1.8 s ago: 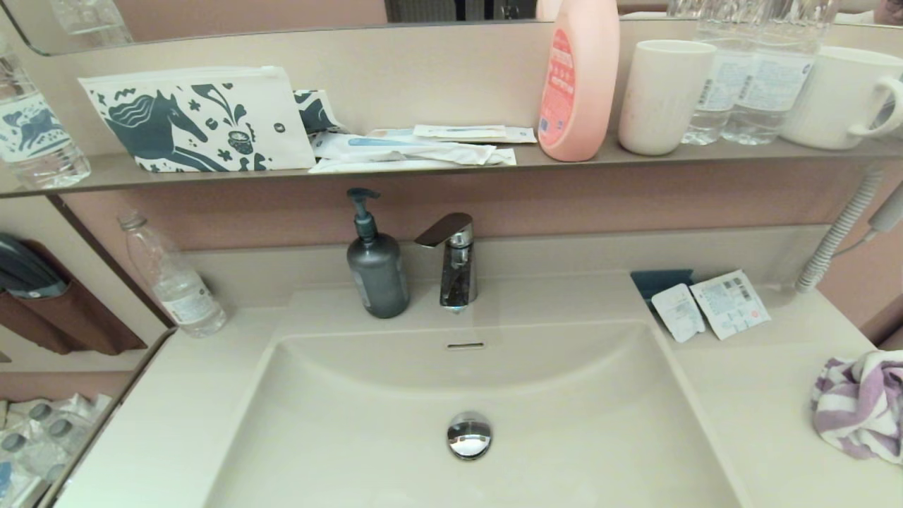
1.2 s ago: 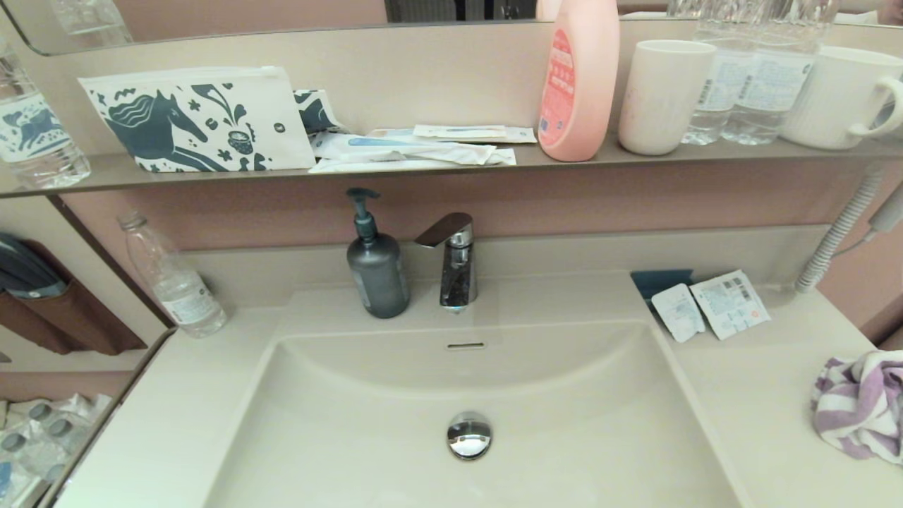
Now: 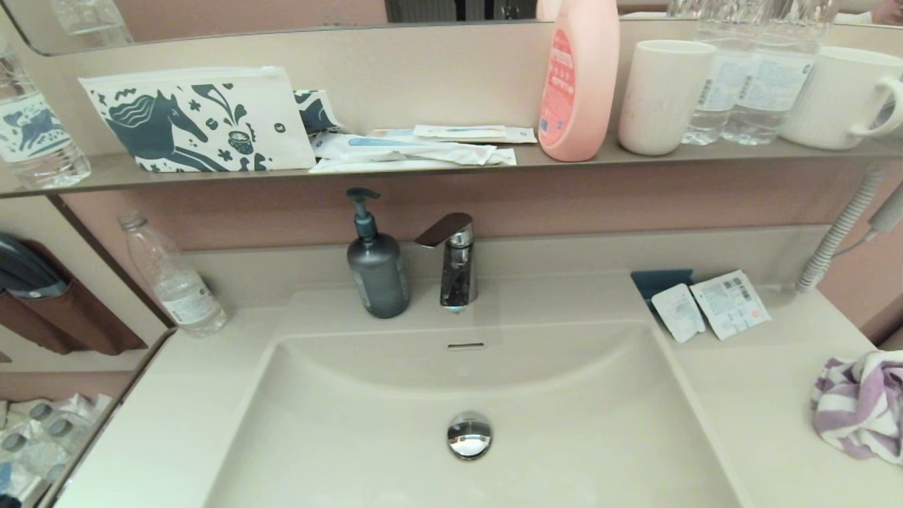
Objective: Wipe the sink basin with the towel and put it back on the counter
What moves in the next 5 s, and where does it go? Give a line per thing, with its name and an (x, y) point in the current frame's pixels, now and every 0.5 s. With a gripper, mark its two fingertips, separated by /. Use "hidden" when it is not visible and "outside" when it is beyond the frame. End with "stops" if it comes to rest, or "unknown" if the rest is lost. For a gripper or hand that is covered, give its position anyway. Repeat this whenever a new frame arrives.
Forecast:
left gripper: (7, 498)/(17, 504) (119, 410)/(127, 416) (253, 338)/(261, 345) (378, 304)/(385, 311) (428, 281)/(435, 287) (434, 266)/(441, 272) (440, 252)/(447, 258) (440, 237)/(447, 243) (434, 229)/(441, 235) (432, 229)/(439, 234) (432, 212)/(439, 218)

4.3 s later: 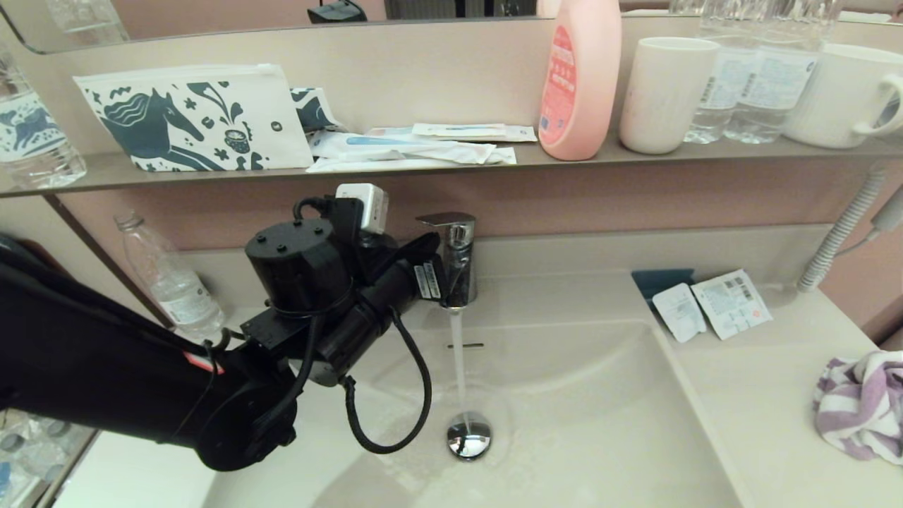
left gripper: (432, 234)/(439, 240) (432, 218)/(439, 223) (432, 201)/(439, 207) (435, 202)/(442, 208) (438, 234)/(445, 240) (431, 273)/(439, 279) (374, 334)/(383, 339) (233, 342)/(244, 348) (114, 330)/(127, 336) outside outside

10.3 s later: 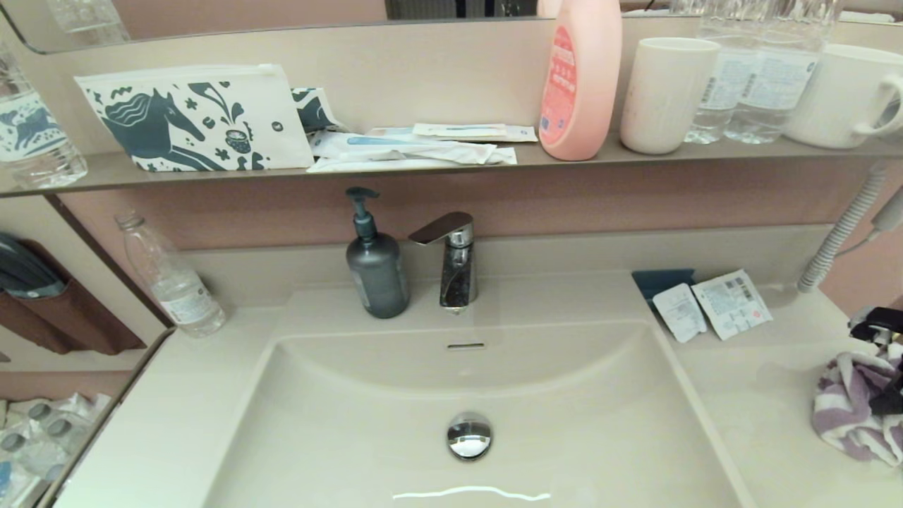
purple and white striped towel: (864, 408) (869, 404) (869, 395) (837, 353) (805, 312) (748, 330) (663, 416) (610, 468) (579, 479) (535, 490) (480, 495)
right gripper: (868, 409)/(871, 397) outside outside outside outside outside outside (603, 468)/(605, 459) (562, 489)/(565, 480) (514, 503)/(519, 494) (458, 505)/(464, 498)

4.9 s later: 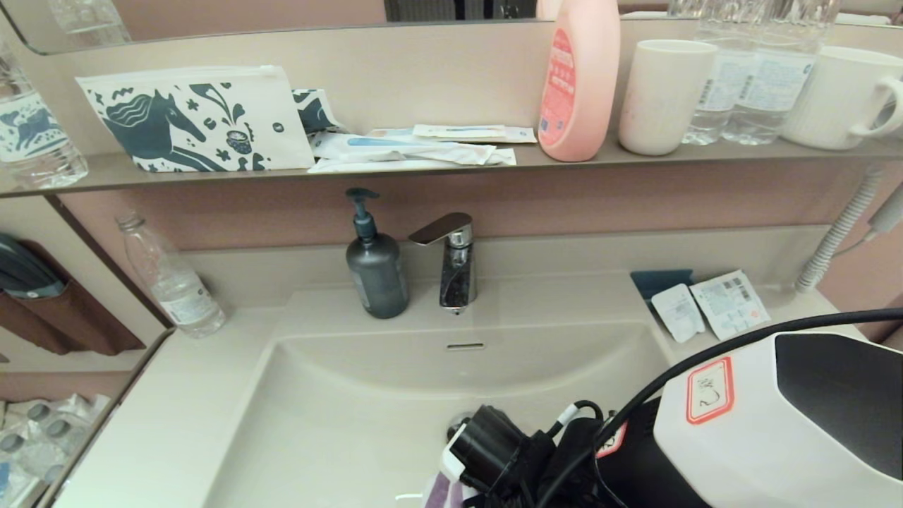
purple and white striped towel: (488, 495) (425, 490) (390, 472) (399, 453) (416, 439) (446, 438) (477, 441) (504, 445) (482, 451) (448, 455) (407, 461)
right gripper: (467, 507)/(473, 500) (401, 497)/(407, 489) (366, 470)/(371, 462) (384, 450)/(389, 443) (421, 430)/(427, 423) (473, 432)/(478, 425) (516, 444)/(522, 437) (551, 458)/(557, 451) (512, 484)/(518, 476) (447, 485)/(452, 478) (381, 470)/(386, 463)

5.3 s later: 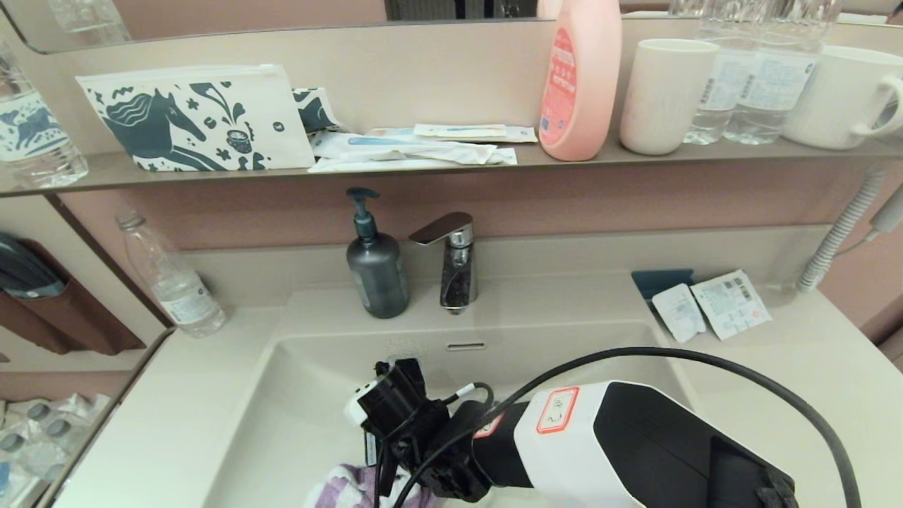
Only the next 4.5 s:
purple and white striped towel: (394, 466) (405, 463) (423, 439) (489, 420) (498, 455) (457, 493) (415, 495) (412, 482) (448, 471) (511, 479)
right gripper: (374, 456)/(380, 449) (409, 426)/(415, 418) (470, 416)/(476, 409) (528, 435)/(533, 428) (508, 486)/(513, 479) (455, 505)/(461, 498) (408, 498)/(413, 491) (408, 454)/(414, 447) (457, 442)/(463, 435) (524, 465)/(530, 458)

